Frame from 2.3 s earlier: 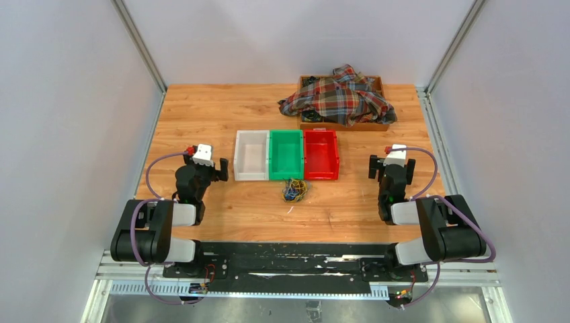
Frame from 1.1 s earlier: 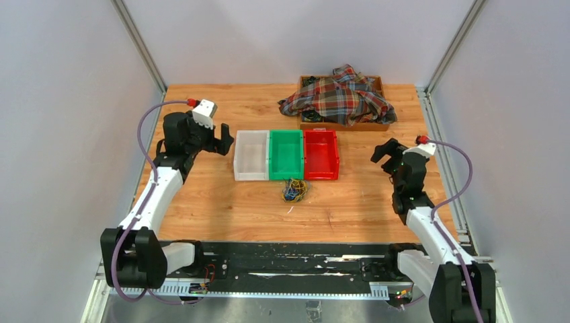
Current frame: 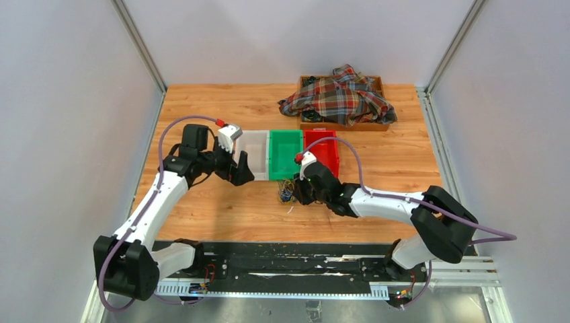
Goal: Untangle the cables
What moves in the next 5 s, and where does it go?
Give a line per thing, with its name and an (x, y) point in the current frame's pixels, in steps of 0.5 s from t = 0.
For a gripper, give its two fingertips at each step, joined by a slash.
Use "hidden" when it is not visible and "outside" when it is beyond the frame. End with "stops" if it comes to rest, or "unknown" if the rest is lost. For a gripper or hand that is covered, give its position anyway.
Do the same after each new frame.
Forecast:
robot's left gripper: (238, 166)/(254, 177) (262, 179)/(277, 188) (285, 178)/(297, 185) (290, 187)/(299, 191) (292, 191)/(296, 193) (291, 184)/(291, 184) (281, 184)/(289, 190) (281, 187)/(288, 190) (282, 184)/(289, 186) (287, 185)/(292, 187) (286, 180)/(286, 180)
robot's right gripper: (293, 194)/(295, 193) (299, 209)/(300, 208) (301, 210)/(302, 209) (302, 210)/(302, 210) (300, 209)/(301, 208) (300, 208)/(301, 208) (300, 200)/(304, 199) (302, 197)/(309, 195) (296, 198)/(300, 197) (297, 200)/(300, 199) (300, 203)/(303, 202)

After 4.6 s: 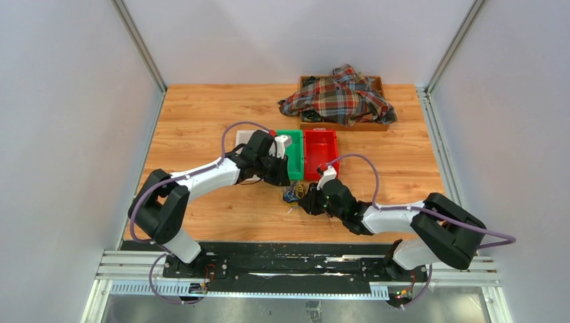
tangled cable bundle: (294, 194) (291, 188) (287, 192) (278, 195) (275, 195) (279, 198) (276, 201) (276, 203) (271, 201) (277, 171) (262, 194)
dark brown cable: (293, 192) (290, 185) (285, 187) (277, 190) (275, 191) (278, 193) (275, 193) (274, 193) (267, 171) (266, 156) (263, 162)
dark blue cable: (292, 195) (290, 186) (288, 189) (281, 193) (279, 193) (283, 196) (282, 202) (281, 205) (275, 204) (276, 177) (258, 195)
robot's left gripper: (289, 183)/(290, 184) (288, 177)/(288, 177) (283, 171)/(283, 171) (275, 176)/(275, 176) (275, 175)/(275, 175) (278, 176)/(278, 176) (279, 176)/(279, 176) (276, 164)/(276, 164) (263, 118)/(263, 118) (266, 129)/(266, 129) (268, 131)/(268, 131)
robot's right gripper: (299, 202)/(302, 201) (299, 202)/(304, 201) (296, 176)/(308, 170) (279, 171)/(292, 161) (282, 178)/(295, 168) (274, 174)/(288, 165) (263, 170)/(274, 163) (270, 184)/(282, 178) (286, 197)/(299, 192) (282, 173)/(299, 162) (260, 187)/(272, 168)

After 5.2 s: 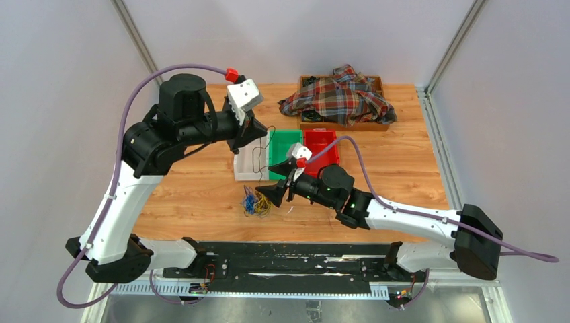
tangled cable bundle: (256, 203) (276, 181) (268, 196) (272, 202) (284, 221) (287, 223) (289, 222) (289, 221) stops
dark brown cable: (262, 164) (270, 153) (269, 153) (264, 143) (257, 125) (235, 97) (202, 66) (151, 69) (241, 113) (243, 102) (247, 124)
dark blue cable: (252, 203) (274, 183) (267, 198) (272, 204) (282, 222) (286, 224) (287, 223) stops
robot's left gripper: (268, 132)/(268, 132) (269, 127)/(269, 127) (270, 124)/(270, 124) (268, 109)/(268, 109) (247, 71)/(247, 71) (186, 8)/(186, 8) outside outside (205, 48)/(205, 48) (227, 44)/(227, 44) (245, 60)/(245, 60)
robot's right gripper: (256, 187)/(267, 169) (249, 180)/(260, 163) (253, 173)/(259, 164) (251, 186)/(256, 180) (271, 205)/(277, 199) (277, 206)/(287, 198) (278, 206)/(290, 197) (281, 206)/(292, 197) (277, 187)/(293, 177) (285, 178)/(302, 170) (290, 177)/(307, 169)

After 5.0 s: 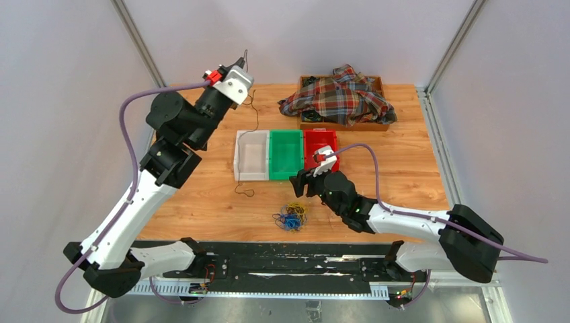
dark brown cable: (247, 125) (247, 108) (238, 92) (259, 126) (254, 140) (253, 150) (253, 156) stops
robot's left gripper: (244, 60)/(244, 60) (240, 39)/(240, 39) (225, 26)/(225, 26) (261, 59)/(261, 59) (255, 82)/(255, 82) (257, 114)/(257, 114) (256, 94)/(256, 94) (258, 136)/(258, 136) (257, 149)/(257, 149) (253, 146)/(261, 155) (256, 134)/(271, 153)
robot's right gripper: (290, 177)/(307, 170) (293, 177)/(310, 170) (294, 177)/(310, 171) (297, 178)/(314, 172) (301, 176)/(318, 171) (302, 177)/(319, 172) (304, 176)/(321, 172) stops

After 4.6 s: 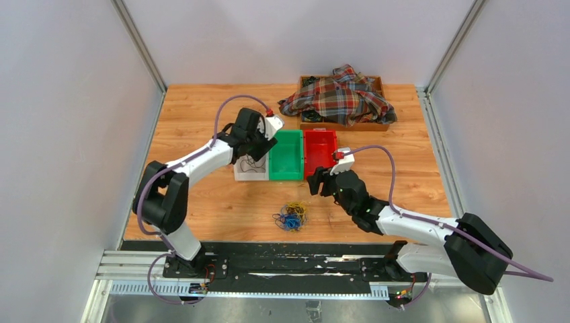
tangled cable bundle: (290, 217) (290, 217) (290, 217) (290, 217) (290, 217) (289, 212) (280, 202) (276, 203) (275, 201) (277, 205) (289, 230)
dark blue cable: (289, 220) (289, 220) (289, 220) (289, 220) (289, 220) (286, 212) (278, 200) (274, 202) (273, 201) (274, 200) (284, 205)
robot's left gripper: (253, 140)/(263, 152) (259, 143)/(272, 163) (271, 193)/(277, 210) (274, 209)/(275, 224) (277, 205)/(278, 216) (277, 203)/(277, 203) (270, 189)/(270, 189) (270, 190)/(270, 190) (273, 194)/(273, 194) (276, 194)/(276, 194) (277, 185)/(277, 185)
robot's right gripper: (308, 176)/(324, 173) (308, 177)/(325, 174) (313, 183)/(329, 180) (314, 186)/(329, 182) (314, 187)/(327, 184) (312, 186)/(326, 183) (294, 184)/(309, 174) (275, 191)/(289, 175) (270, 191)/(284, 175) (264, 186)/(279, 172) (276, 198)/(288, 186)

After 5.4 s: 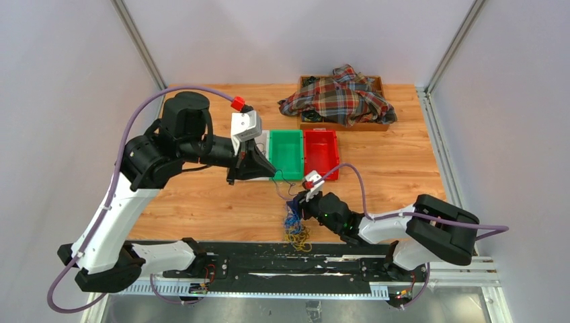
tangled cable bundle: (297, 226) (298, 219) (301, 213) (301, 212) (302, 211) (301, 211) (297, 211) stops
dark blue cable: (289, 192) (289, 168) (287, 151) (266, 119) (245, 86) (230, 69) (268, 79) (285, 86) (290, 95) (288, 112) (287, 130)
robot's left gripper: (276, 173)/(276, 173) (271, 151)/(271, 151) (270, 126)/(270, 126) (250, 72)/(250, 72) (188, 1)/(188, 1) outside (245, 54)/(245, 54) (268, 59)/(268, 59) (285, 69)/(285, 69) (285, 86)/(285, 86) (283, 101)/(283, 101)
robot's right gripper: (286, 201)/(297, 193) (290, 189)/(304, 179) (281, 194)/(291, 185) (285, 202)/(297, 193) (290, 210)/(302, 201) (288, 207)/(304, 196) (293, 188)/(313, 177) (305, 178)/(325, 172) (311, 174)/(330, 169) (318, 173)/(337, 170) (318, 173)/(337, 170)

